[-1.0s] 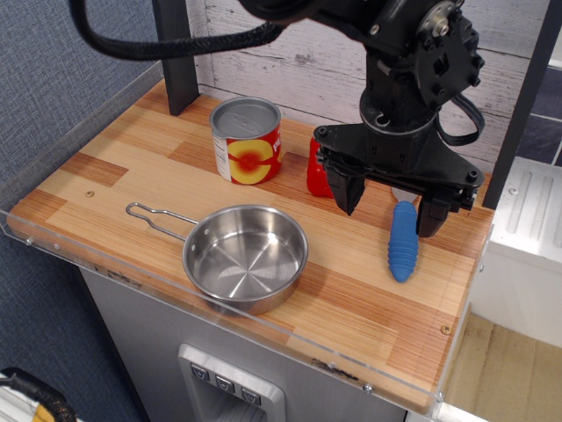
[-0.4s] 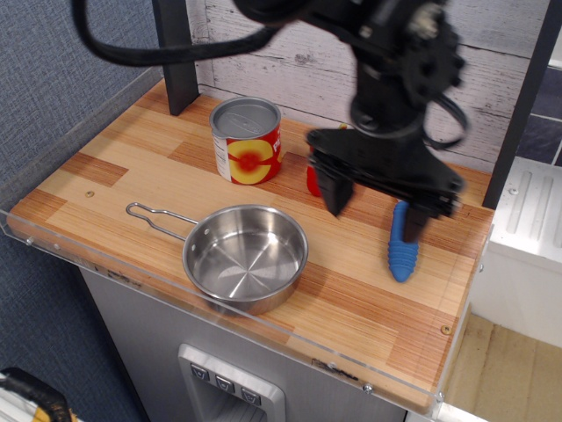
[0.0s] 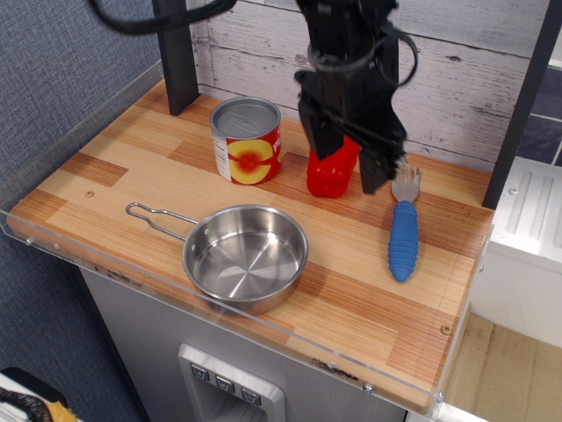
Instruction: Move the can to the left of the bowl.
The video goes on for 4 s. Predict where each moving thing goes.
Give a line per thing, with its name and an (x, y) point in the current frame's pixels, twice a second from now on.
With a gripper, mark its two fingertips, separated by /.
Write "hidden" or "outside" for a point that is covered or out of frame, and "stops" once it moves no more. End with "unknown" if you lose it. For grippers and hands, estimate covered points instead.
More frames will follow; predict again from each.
red and yellow peach can: (247, 141) (247, 141) (247, 141) (227, 148) (191, 160) (138, 174) (99, 189) (87, 195) (84, 196)
black robot gripper: (322, 158)/(371, 193) (317, 114)/(346, 145) (303, 106)/(320, 135) (265, 117)/(281, 149) (217, 128)/(234, 163) (164, 141)/(182, 179) (124, 150)/(145, 188) (111, 151)/(135, 189) (145, 113)/(172, 147)

